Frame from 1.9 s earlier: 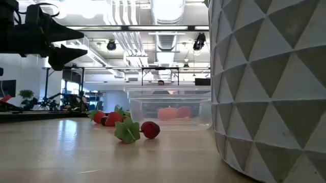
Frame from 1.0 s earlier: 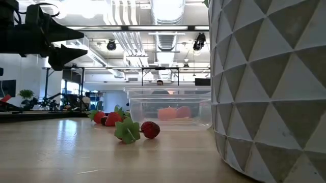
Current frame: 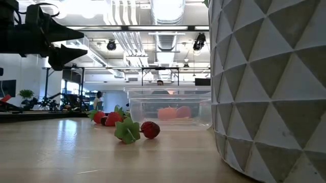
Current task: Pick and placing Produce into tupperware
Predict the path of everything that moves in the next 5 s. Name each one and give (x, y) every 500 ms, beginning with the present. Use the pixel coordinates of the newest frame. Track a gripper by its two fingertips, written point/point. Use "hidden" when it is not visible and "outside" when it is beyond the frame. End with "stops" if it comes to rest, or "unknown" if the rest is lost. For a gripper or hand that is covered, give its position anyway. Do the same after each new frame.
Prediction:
robot's left gripper: (86, 56)/(84, 43) (86, 56)/(84, 43) (86, 56)/(84, 43) (87, 49)/(84, 33) (87, 52)/(84, 36) (87, 54)/(84, 36) (87, 57)/(85, 40) (88, 58)/(86, 41) (88, 53)/(86, 36) stops
robot's right gripper: (253, 32)/(251, 42) (262, 19)/(258, 32) outside/(262, 4) outside/(239, 4) (268, 59)/(280, 61) (274, 103)/(289, 105) (273, 121)/(289, 124) (282, 138)/(298, 138) (283, 137)/(291, 137) (228, 94)/(232, 97) (181, 96)/(185, 99)

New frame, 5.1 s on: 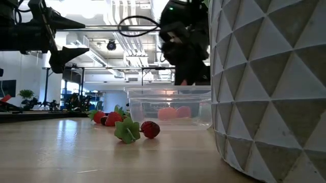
small red berry: (183, 85) (174, 98) (164, 112) (160, 117) stops
robot's left gripper: (88, 54)/(86, 34) (89, 53)/(86, 34) (89, 54)/(88, 33) (100, 50)/(102, 37) (104, 80)/(110, 77) (104, 93)/(103, 94) (100, 95)/(94, 96) (104, 93)/(98, 95) (106, 110)/(101, 116) (104, 119)/(99, 125) (99, 120)/(96, 123)
robot's right gripper: (174, 95)/(178, 99) (168, 77)/(180, 87) (179, 40)/(190, 49) (202, 36)/(213, 44) (231, 64)/(246, 68) (253, 71)/(276, 75) (244, 93)/(264, 96) (242, 71)/(256, 72) (247, 61)/(259, 65) (243, 66)/(255, 69) (238, 71)/(250, 74)

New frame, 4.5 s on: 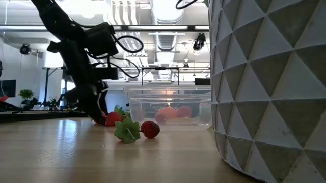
red strawberry with green leaves: (99, 116) (101, 115) (102, 113) (106, 114) (106, 114) (106, 114) (132, 79) (154, 75) (171, 117) (191, 117) (198, 116)
robot's left gripper: (104, 119)/(99, 125) (99, 120)/(96, 123) (106, 117)/(105, 119) (112, 113)/(111, 116) (111, 119)/(110, 122) (112, 118)/(112, 119) (142, 75)/(142, 73) (155, 80)/(158, 75) (153, 93)/(166, 79) (147, 32)/(155, 8) (128, 41)/(135, 28)
robot's right gripper: (243, 66)/(255, 69) (238, 71)/(250, 74) (238, 72)/(251, 74) (238, 73)/(251, 75) (238, 73)/(251, 75) (241, 76)/(254, 78) (241, 76)/(254, 78) (248, 64)/(259, 67) (252, 49)/(260, 54) (229, 73)/(234, 75) (212, 100)/(215, 99)

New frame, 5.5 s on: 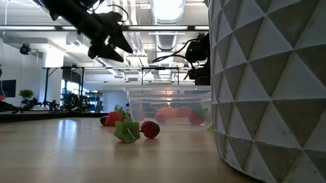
red strawberry with green leaves: (198, 116) (198, 116) (198, 116) (198, 116) (198, 116) (198, 116) (188, 115) (181, 117) (174, 117) stops
large red pomegranate: hidden hidden hidden hidden (205, 86) (185, 59) (180, 110) (187, 111) (194, 111) stops
robot's left gripper: (124, 60)/(132, 53) (124, 64)/(132, 57) (124, 64)/(132, 57) (124, 64)/(132, 57) (122, 67)/(129, 61) (121, 68)/(128, 63) (106, 79)/(115, 74) (107, 85)/(120, 81) (130, 94)/(142, 90) (128, 102)/(142, 99) (128, 104)/(142, 101)
robot's right gripper: (204, 113)/(207, 111) (203, 119)/(206, 116) (206, 124)/(210, 121) (208, 123)/(212, 121) (203, 91)/(207, 95) (181, 70)/(183, 79) (186, 92)/(189, 92) (188, 48)/(200, 56) (202, 49)/(218, 56) (208, 59)/(223, 62) (211, 62)/(224, 64)

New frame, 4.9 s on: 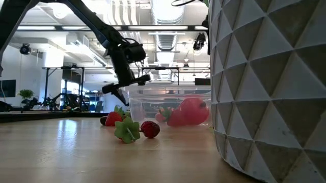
pale orange peach: hidden hidden hidden hidden hidden hidden hidden hidden (172, 110) (179, 111) (183, 111)
robot's left gripper: (127, 104)/(141, 101) (128, 110)/(141, 106) (129, 115)/(142, 111) (127, 114)/(140, 111) (129, 113)/(140, 111) (151, 89)/(160, 82) (157, 68)/(159, 57) (146, 81)/(157, 68) (147, 76)/(157, 62) (146, 65)/(154, 50) (133, 50)/(141, 39)
robot's right gripper: (210, 61)/(224, 63) (213, 67)/(226, 68) (213, 67)/(226, 68) (213, 67)/(226, 68) (214, 67)/(226, 68) (220, 69)/(231, 69) (223, 66)/(232, 65) (224, 64)/(232, 63) (224, 65)/(232, 63) (243, 83)/(244, 83) (225, 102)/(241, 107)

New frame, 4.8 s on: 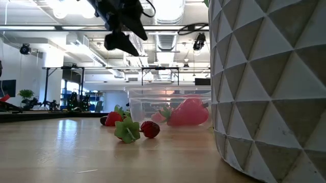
dark red fruit: hidden hidden hidden hidden hidden hidden hidden hidden hidden (181, 82) (151, 109)
robot's left gripper: (138, 54)/(145, 40) (126, 53)/(133, 45) (121, 64)/(127, 59) (126, 61)/(131, 57) (125, 61)/(131, 57) (126, 61)/(132, 56) (128, 59)/(134, 55) (127, 61)/(137, 53) (137, 54)/(147, 40) (128, 58)/(136, 45) (130, 50)/(137, 33)
robot's right gripper: (231, 95)/(241, 98) (221, 114)/(239, 118) (222, 125)/(238, 126) (223, 127)/(235, 127) (221, 127)/(231, 127) (227, 130)/(234, 130) (228, 130)/(232, 130) (223, 116)/(226, 117) (202, 82)/(204, 85) (187, 86)/(191, 91) (180, 69)/(192, 79)

